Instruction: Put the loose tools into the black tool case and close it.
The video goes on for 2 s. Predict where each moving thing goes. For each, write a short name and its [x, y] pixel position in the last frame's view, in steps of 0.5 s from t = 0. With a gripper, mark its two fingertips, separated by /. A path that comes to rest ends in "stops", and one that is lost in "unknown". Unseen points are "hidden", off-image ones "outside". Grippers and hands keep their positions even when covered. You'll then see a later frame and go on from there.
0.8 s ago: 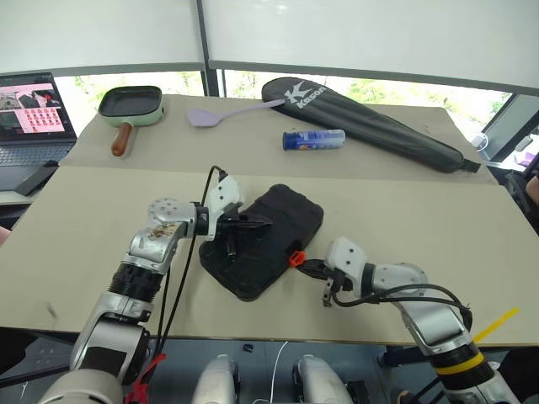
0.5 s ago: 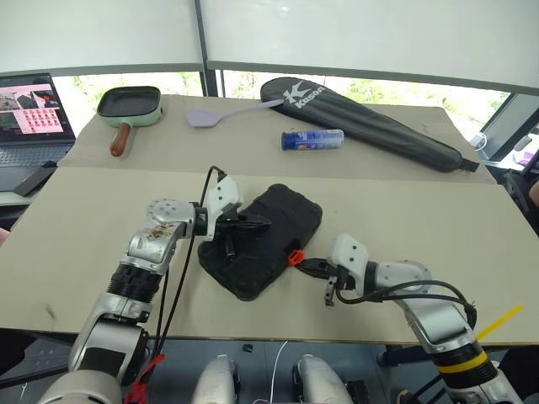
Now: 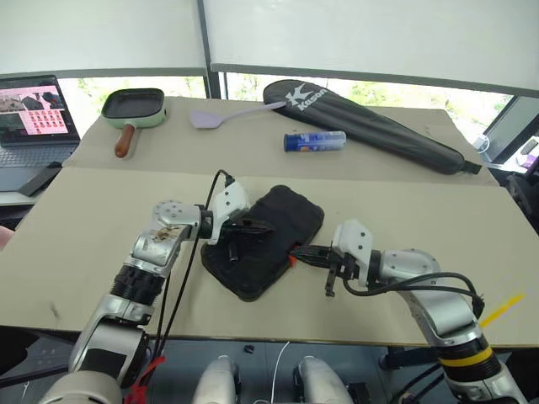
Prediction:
left gripper: [275, 227]/[275, 230] [275, 230]/[275, 233] [273, 231]/[273, 234] [237, 223]/[245, 238] [172, 222]/[191, 252]
right gripper: [291, 250]/[289, 253] [296, 259]/[295, 262] [295, 264]/[295, 266] [317, 256]/[312, 270] [358, 250]/[346, 287]

